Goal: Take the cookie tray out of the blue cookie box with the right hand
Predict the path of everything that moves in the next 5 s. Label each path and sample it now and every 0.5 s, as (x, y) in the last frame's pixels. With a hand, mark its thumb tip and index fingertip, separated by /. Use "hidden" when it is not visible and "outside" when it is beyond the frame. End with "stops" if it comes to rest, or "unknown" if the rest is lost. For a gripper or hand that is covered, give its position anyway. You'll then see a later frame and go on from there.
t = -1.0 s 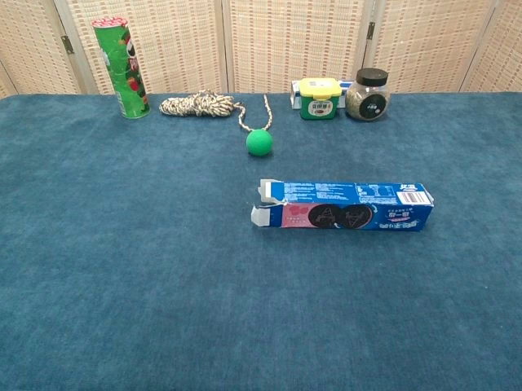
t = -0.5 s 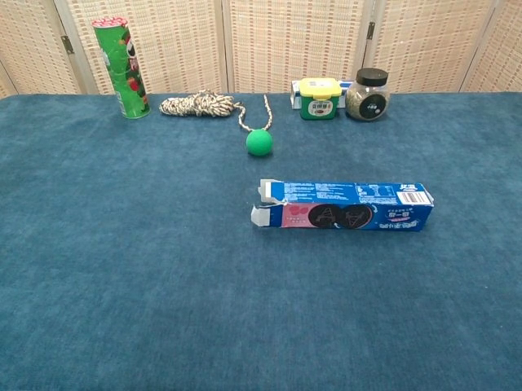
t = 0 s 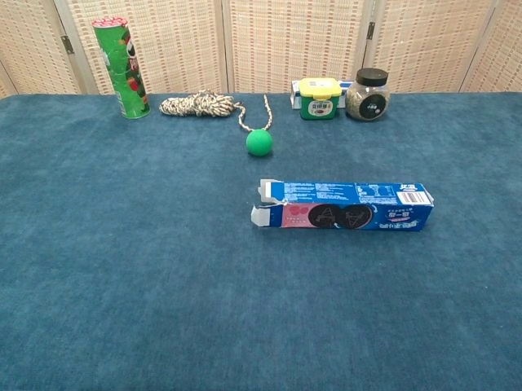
blue cookie box: (346, 205) (346, 205) (346, 205) (346, 205) (344, 204) (345, 191) (419, 136) (464, 105) (453, 92) (398, 133) (368, 199)
blue cookie packet with dark seam: hidden hidden hidden hidden hidden hidden hidden (375, 167) (392, 188) stops
right robot hand: outside (484, 191)/(457, 144) (448, 206)/(427, 161) (425, 213)/(407, 172) (420, 213)/(409, 181) (423, 188)/(409, 155) (487, 111)/(465, 76) (520, 68)/(515, 27) outside (492, 121)/(473, 81) (454, 198)/(432, 154)

